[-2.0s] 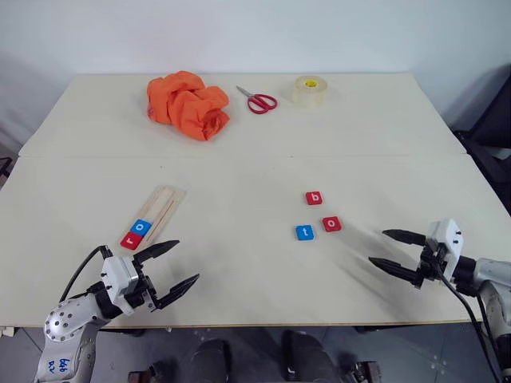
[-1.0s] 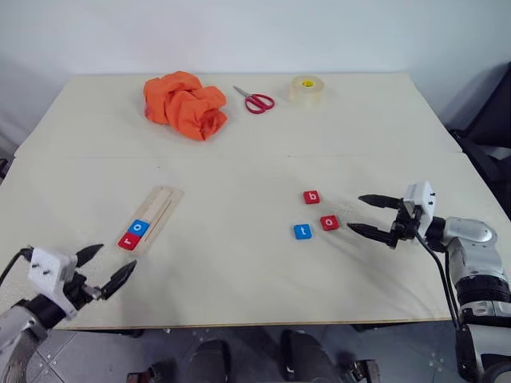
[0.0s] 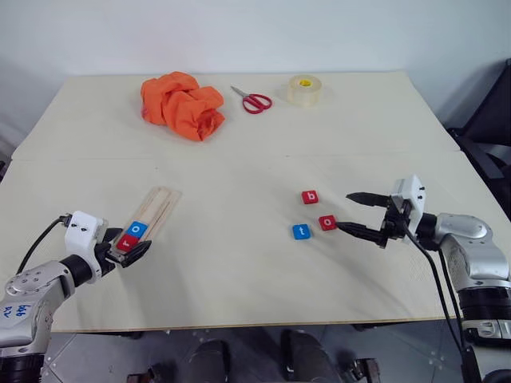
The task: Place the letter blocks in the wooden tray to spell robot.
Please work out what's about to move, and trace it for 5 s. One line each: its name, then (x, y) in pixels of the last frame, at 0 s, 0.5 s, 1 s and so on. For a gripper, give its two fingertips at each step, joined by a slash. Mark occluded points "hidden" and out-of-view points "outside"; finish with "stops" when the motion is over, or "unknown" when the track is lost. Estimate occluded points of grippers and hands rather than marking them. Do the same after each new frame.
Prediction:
wooden tray: (148, 223) (155, 224) (194, 235) (244, 252) (255, 259) stops
red letter r block: (127, 243) (132, 244) (166, 248) (211, 253) (221, 256) stops
blue letter o block: (137, 230) (142, 232) (179, 240) (227, 250) (238, 255) stops
red letter b block: (311, 197) (311, 197) (311, 197) (311, 197) (311, 197) (311, 197) (311, 197) (311, 197) (312, 197) (319, 196) (339, 207)
left gripper: (123, 229)/(152, 240) (129, 231)/(156, 243) (169, 234)/(186, 256) (222, 238)/(226, 271) (232, 240)/(231, 276) (213, 234)/(212, 271) (202, 227)/(202, 265) (205, 231)/(204, 270) (207, 242)/(204, 284) (201, 243)/(200, 286) (198, 237)/(198, 278)
right gripper: (346, 196)/(335, 223) (346, 194)/(334, 221) (349, 201)/(337, 229) (357, 214)/(346, 243) (366, 217)/(352, 245) (365, 214)/(343, 236) (363, 207)/(334, 225) (349, 194)/(321, 211) (319, 186)/(298, 198) (322, 185)/(309, 195) (342, 194)/(324, 204)

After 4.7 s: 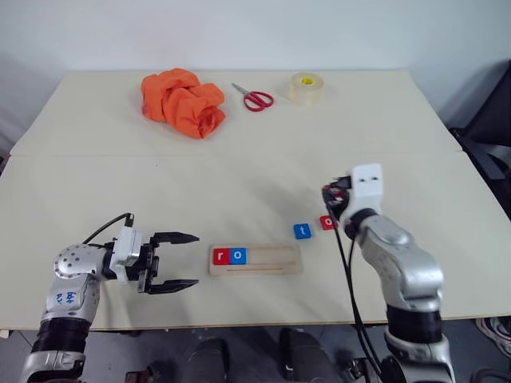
red letter b block: (332, 191) (343, 217) (354, 243) (356, 248) (356, 248) (347, 238) (321, 227) (266, 245) (256, 251) (253, 252) (253, 254)
left gripper: (200, 239)/(199, 281) (197, 236)/(197, 277) (195, 233)/(195, 272) (195, 238)/(196, 278) (193, 252)/(193, 296) (190, 254)/(191, 299) (188, 247)/(190, 290) (190, 240)/(192, 280) (195, 247)/(195, 289) stops
right gripper: (335, 180)/(323, 191) (346, 202)/(325, 212) (356, 225)/(328, 233) (358, 226)/(342, 253) (352, 228)/(353, 261) (343, 222)/(345, 249) (322, 219)/(321, 238) (268, 236)/(266, 255) (259, 241)/(257, 259) (254, 240)/(252, 262) (252, 233)/(250, 265)

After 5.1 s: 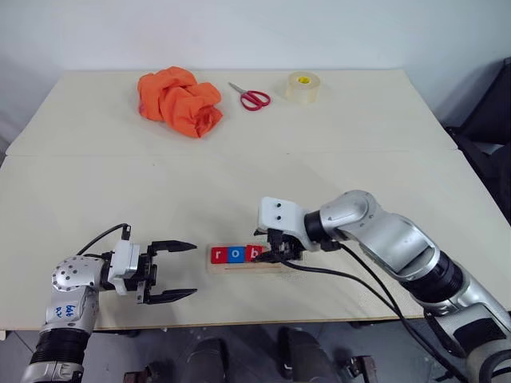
red letter o block: hidden hidden hidden hidden (327, 220) (327, 220) (327, 220) (327, 221) (331, 228) (336, 239) (333, 243)
left gripper: (197, 247)/(197, 290) (196, 251)/(196, 293) (196, 243)/(197, 286) (199, 239)/(200, 280) (201, 235)/(203, 275) (202, 235)/(203, 276) (201, 242)/(202, 284) (200, 244)/(201, 287) (200, 243)/(202, 285) (202, 243)/(203, 284) (203, 236)/(204, 277)
right gripper: (254, 234)/(253, 259) (250, 239)/(250, 243) (263, 227)/(262, 234) (315, 227)/(304, 242) (367, 228)/(346, 250) (363, 220)/(339, 240) (346, 214)/(320, 228) (339, 216)/(316, 223) (340, 225)/(321, 229) (345, 236)/(327, 241) (346, 233)/(323, 247)

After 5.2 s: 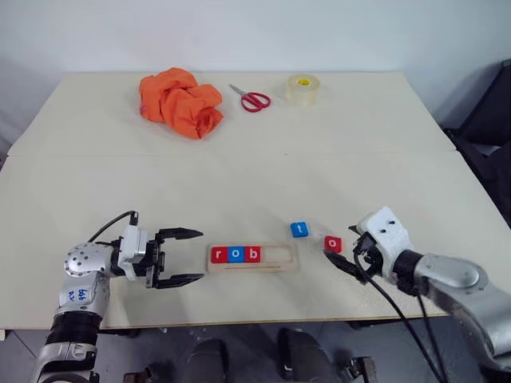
red letter o block: (333, 243) (333, 243) (310, 246) (282, 250) (271, 251) stops
left gripper: (204, 234)/(204, 274) (206, 244)/(207, 286) (197, 245)/(199, 286) (189, 242)/(191, 283) (188, 245)/(191, 286) (190, 245)/(192, 286) (193, 243)/(196, 284) (196, 239)/(199, 280) (197, 235)/(200, 276) (193, 239)/(196, 281) (192, 244)/(196, 287)
right gripper: (348, 227)/(323, 250) (337, 228)/(328, 254) (311, 236)/(306, 254) (283, 240)/(280, 258) (272, 241)/(271, 259) (266, 241)/(266, 266) (267, 232)/(267, 270) (331, 219)/(316, 251) (334, 215)/(313, 241) (326, 210)/(297, 227) (309, 216)/(291, 227)

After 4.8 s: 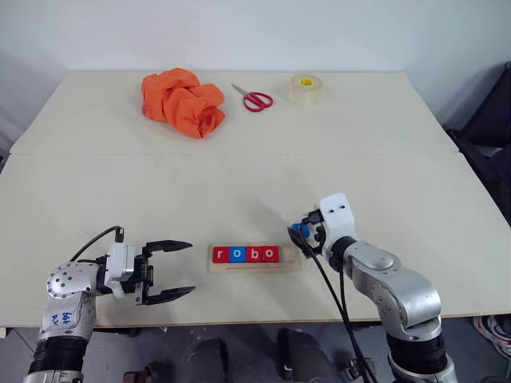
blue letter t block: (300, 230) (307, 228) (339, 230) (338, 236) (336, 242) (337, 242) (338, 242) (343, 235) stops
left gripper: (192, 245)/(196, 287) (192, 243)/(196, 286) (193, 237)/(196, 278) (193, 236)/(195, 277) (187, 237)/(189, 278) (184, 244)/(186, 286) (180, 250)/(183, 294) (177, 245)/(180, 288) (179, 242)/(182, 286) (182, 246)/(186, 289) (187, 246)/(191, 289)
right gripper: (310, 215)/(287, 227) (307, 219)/(296, 227) (338, 220)/(327, 229) (342, 220)/(323, 237) (347, 220)/(323, 246) (337, 228)/(324, 249) (326, 236)/(326, 252) (328, 238)/(327, 241) (318, 233)/(317, 236) (347, 219)/(336, 245) (360, 215)/(347, 246)

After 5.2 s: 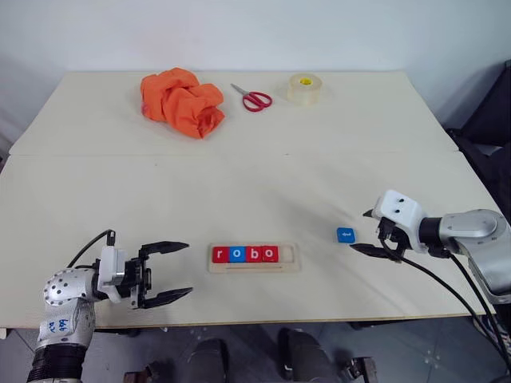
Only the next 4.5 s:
blue letter t block: (346, 235) (343, 234) (331, 232) (331, 232) (331, 232) (329, 234) (333, 244) (339, 251) stops
left gripper: (189, 245)/(192, 288) (189, 247)/(194, 290) (190, 245)/(195, 288) (191, 245)/(196, 288) (192, 242)/(198, 285) (192, 242)/(198, 284) (194, 239)/(199, 281) (196, 238)/(199, 280) (196, 241)/(201, 283) (194, 250)/(201, 294)
right gripper: (363, 215)/(350, 246) (371, 207)/(357, 237) (347, 211)/(334, 241) (340, 218)/(321, 244) (341, 224)/(319, 239) (339, 230)/(320, 238) (339, 238)/(324, 248) (344, 237)/(321, 250) (351, 237)/(338, 268) (342, 231)/(341, 266)

